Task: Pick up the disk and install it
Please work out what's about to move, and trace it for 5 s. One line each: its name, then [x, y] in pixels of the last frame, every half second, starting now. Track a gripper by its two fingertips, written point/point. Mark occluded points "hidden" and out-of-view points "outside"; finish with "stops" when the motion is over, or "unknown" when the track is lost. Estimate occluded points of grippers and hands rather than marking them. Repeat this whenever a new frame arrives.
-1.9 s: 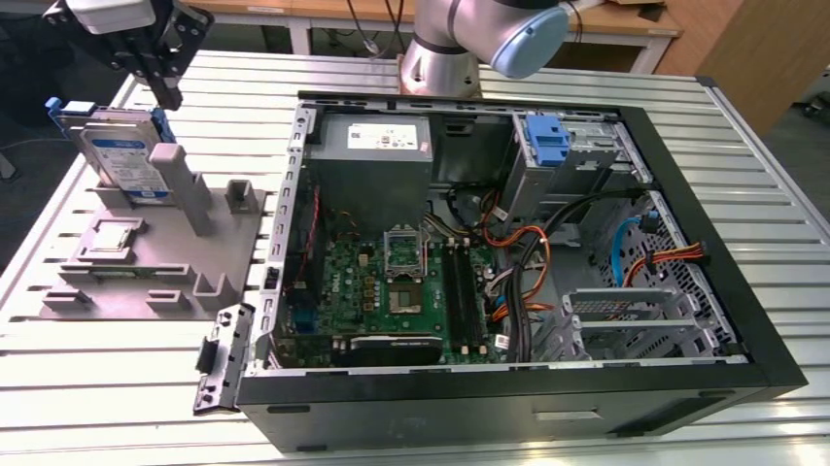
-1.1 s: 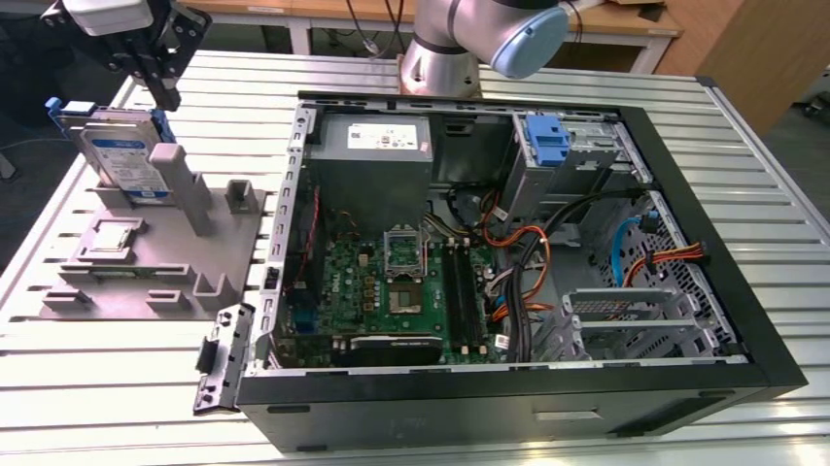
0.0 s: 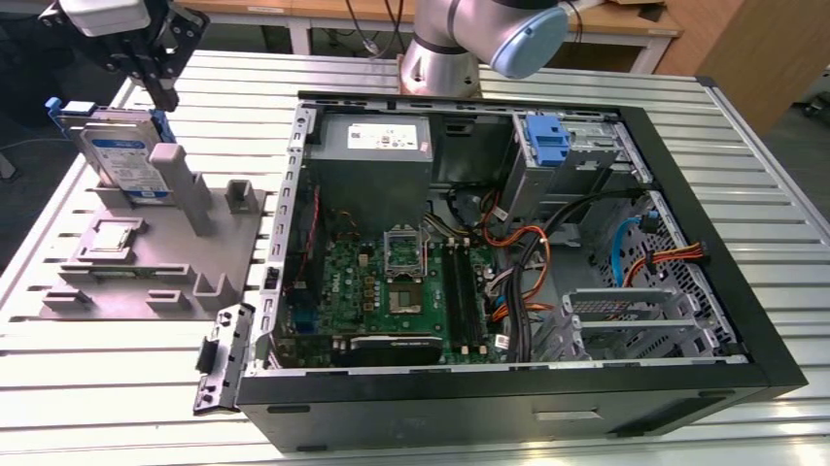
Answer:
gripper: [172, 107]/[172, 107] [163, 105]/[162, 105] [148, 105]/[148, 105] [142, 106]/[142, 106] [139, 106]/[139, 106] [136, 106]/[136, 106] [133, 106]/[133, 106] [131, 106]/[131, 106] [121, 106]/[121, 106] [105, 104]/[105, 104] [93, 103]/[93, 103]

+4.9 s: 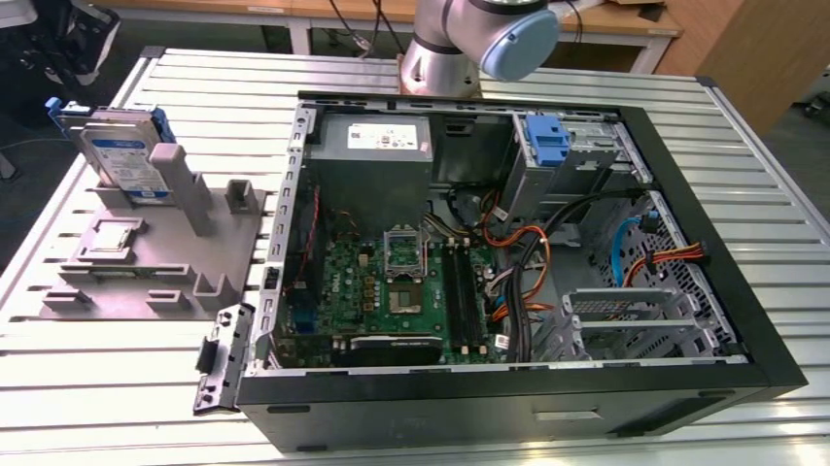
gripper: [95, 103]/[94, 103] [86, 102]/[86, 102] [80, 101]/[80, 101] [74, 99]/[74, 99] stops

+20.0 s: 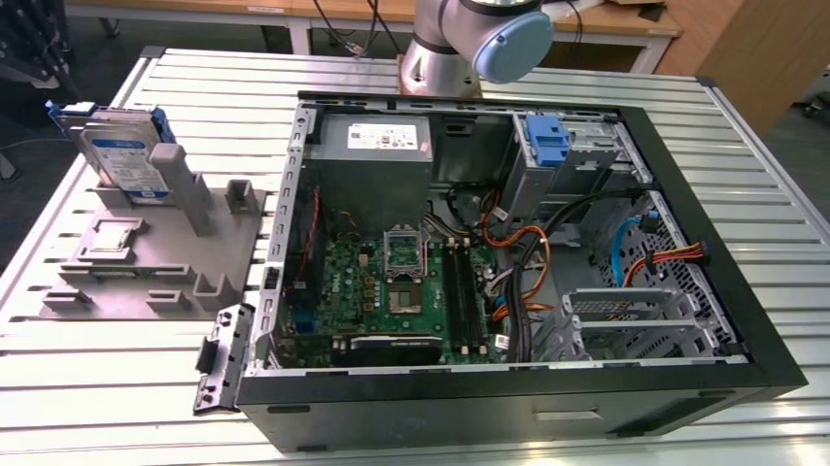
gripper: [68, 103]/[68, 103] [72, 102]/[72, 102] [74, 98]/[69, 106] [78, 92]/[66, 110] [85, 90]/[68, 115] [82, 94]/[65, 118] [80, 99]/[62, 123] [84, 103]/[65, 127] [89, 107]/[70, 132] [93, 114]/[74, 138] [96, 120]/[79, 144]

